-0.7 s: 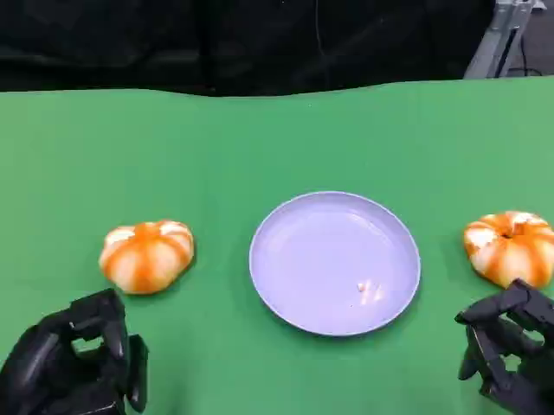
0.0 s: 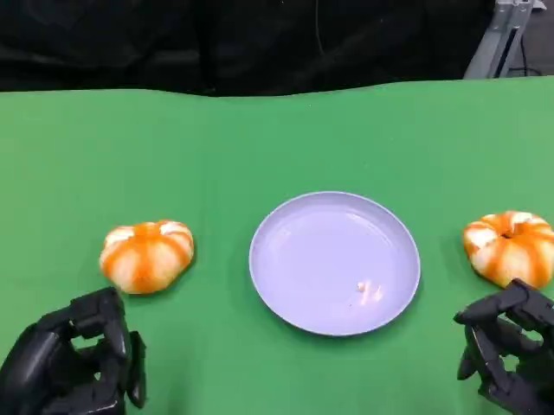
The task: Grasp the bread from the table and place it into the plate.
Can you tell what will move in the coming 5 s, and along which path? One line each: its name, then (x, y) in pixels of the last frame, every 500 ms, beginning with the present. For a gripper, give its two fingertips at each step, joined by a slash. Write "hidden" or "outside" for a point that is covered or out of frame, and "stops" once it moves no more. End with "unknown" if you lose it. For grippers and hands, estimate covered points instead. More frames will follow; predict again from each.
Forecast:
orange-striped bread roll: (147, 256) (147, 256) (147, 256) (147, 256) (147, 256) (152, 252) (174, 234) (197, 217) (237, 182) (302, 170) (334, 219)
left gripper: (138, 405)/(121, 355) (147, 364)/(147, 302) (156, 323)/(172, 248) (158, 289)/(187, 207) (138, 286)/(164, 219) (140, 285)/(163, 232) (168, 264)/(184, 218) (195, 243)/(206, 204) (237, 215)/(245, 178) (294, 218)/(308, 177) (320, 262)/(345, 214)

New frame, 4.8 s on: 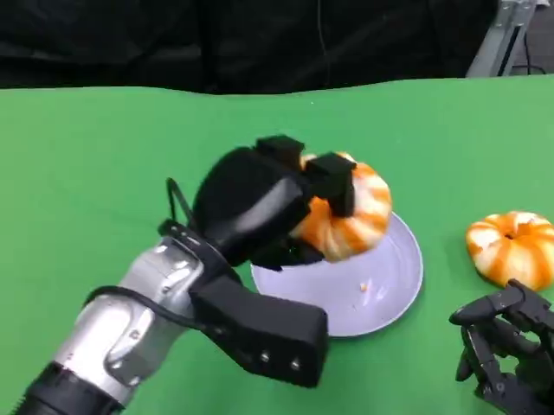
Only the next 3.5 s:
orange-striped bread roll: (339, 207) (326, 236) (313, 265) stops
left gripper: (323, 256)/(345, 214) (315, 271)/(345, 216) (307, 286)/(345, 218) (249, 307)/(256, 240) (190, 329)/(168, 263) (141, 352)/(99, 287) (131, 382)/(107, 317) (122, 412)/(116, 348)

